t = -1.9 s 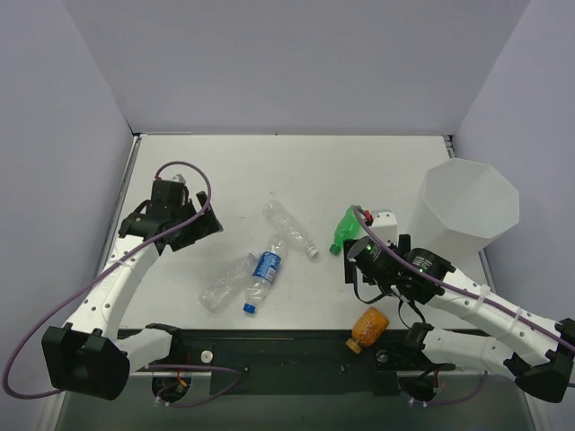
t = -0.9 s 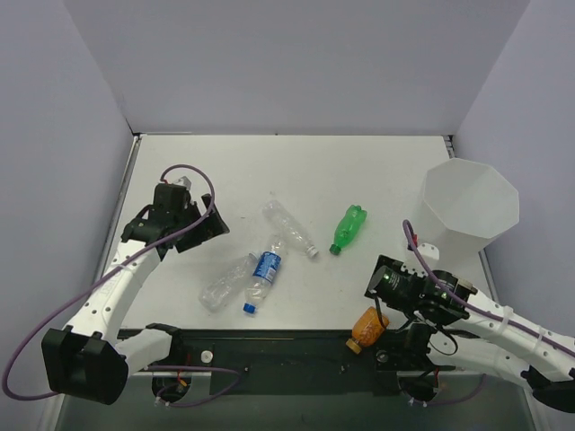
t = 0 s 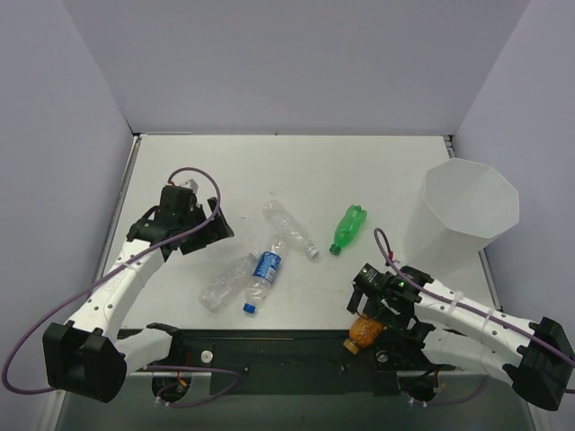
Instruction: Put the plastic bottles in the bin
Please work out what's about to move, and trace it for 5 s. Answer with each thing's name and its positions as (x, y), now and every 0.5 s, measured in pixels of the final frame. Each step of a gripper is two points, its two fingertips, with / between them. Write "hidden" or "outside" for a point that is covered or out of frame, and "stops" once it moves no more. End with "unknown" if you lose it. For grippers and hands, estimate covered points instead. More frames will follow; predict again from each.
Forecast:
orange bottle: (364, 331) (357, 330) (343, 265) (402, 179) (453, 202) hidden hidden hidden hidden hidden hidden
green bottle: (349, 228) (349, 228) hidden (349, 228) (349, 228) (349, 228) (349, 228) (349, 228) (346, 228) (346, 189) (478, 163)
robot's left gripper: (206, 245)/(233, 233) (207, 245)/(235, 234) (208, 245)/(235, 233) (206, 243)/(233, 230) (202, 240)/(229, 225) (199, 239)/(226, 223) (197, 242)/(224, 227) (196, 245)/(223, 229) (193, 247)/(220, 232) stops
robot's right gripper: (354, 312)/(385, 326) (344, 317)/(369, 324) (335, 275)/(353, 279) (401, 141)/(419, 153) (484, 174)/(509, 197) (441, 155)/(474, 177) (326, 186)/(359, 190) (324, 220)/(353, 226) (334, 228)/(352, 233) (337, 191)/(353, 195) (469, 159)/(489, 171)

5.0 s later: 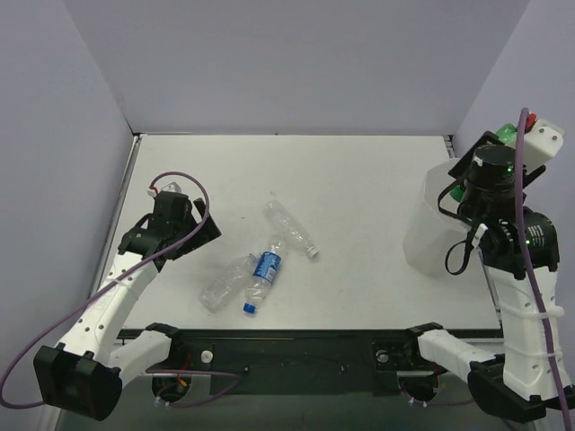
green bottle: (484, 162) hidden (452, 228) (452, 228) (452, 228) (452, 228) (452, 228) (452, 228) hidden hidden (452, 228)
slim clear bottle: (290, 228) (290, 228) (290, 228) (290, 228) (293, 222) (342, 190) (425, 139) (489, 138) hidden hidden (467, 210)
robot's left gripper: (191, 247)/(220, 232) (193, 247)/(221, 232) (190, 246)/(219, 231) (185, 251)/(213, 236) (184, 252)/(212, 236) (185, 252)/(214, 237) (197, 241)/(224, 227) (210, 234)/(236, 223) (211, 235)/(237, 223) (183, 232)/(210, 217) (183, 245)/(209, 229)
robot's right gripper: (473, 161)/(492, 173) (451, 170)/(488, 190) (306, 213)/(340, 204) (289, 239)/(318, 229) (296, 241)/(319, 234) (304, 241)/(314, 239) (332, 185)/(345, 183) (472, 175)/(486, 184) (455, 179)/(487, 200) (307, 201)/(341, 200) (261, 245)/(288, 250)

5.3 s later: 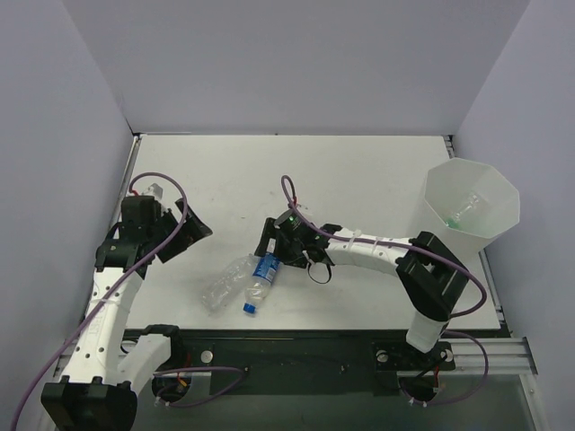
bottle with blue label and cap: (265, 273) (270, 275) (321, 207) (431, 176) (491, 196) (477, 217) (480, 216) hidden (480, 216) stops
wide clear bottle: (229, 282) (229, 282) (229, 282) (229, 282) (229, 282) (229, 283) (229, 283) (251, 264) (290, 234) (298, 237) (321, 231)
robot's left gripper: (186, 247)/(211, 230) (189, 247)/(213, 231) (190, 249)/(214, 232) (195, 242)/(220, 227) (183, 236)/(211, 221) (203, 250)/(234, 249) (215, 273)/(244, 285) (239, 266)/(252, 270) (288, 233)/(298, 238) (291, 236)/(301, 239) (282, 235)/(303, 242)
robot's right gripper: (256, 253)/(282, 261) (267, 258)/(277, 262) (310, 219)/(320, 220) (494, 142)/(509, 150) (495, 153)/(534, 176) (478, 150)/(516, 174) (441, 158)/(475, 178) (395, 177)/(424, 193) (336, 187)/(364, 195) (305, 188)/(323, 192) (327, 184)/(334, 186)

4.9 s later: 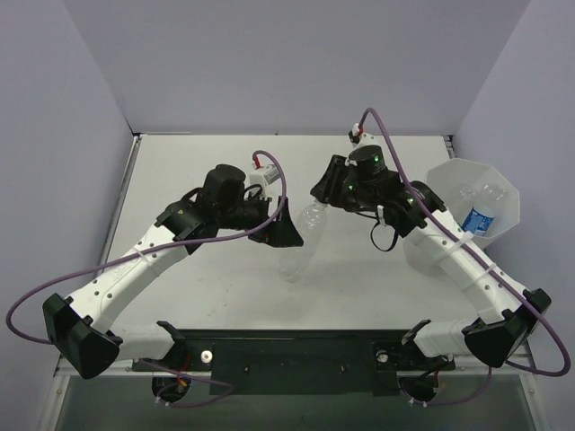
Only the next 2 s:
wide clear bottle: (304, 240) (418, 183) (460, 177) (469, 191) (479, 204)
robot's left gripper: (283, 235)/(303, 242) (262, 210)/(284, 215) (252, 218)/(275, 219) (247, 218)/(272, 218) (227, 210)/(255, 206)
robot's right gripper: (316, 191)/(322, 192) (449, 131)/(457, 136) (531, 140)/(538, 148) (476, 133)/(511, 159) (374, 170)/(413, 176)

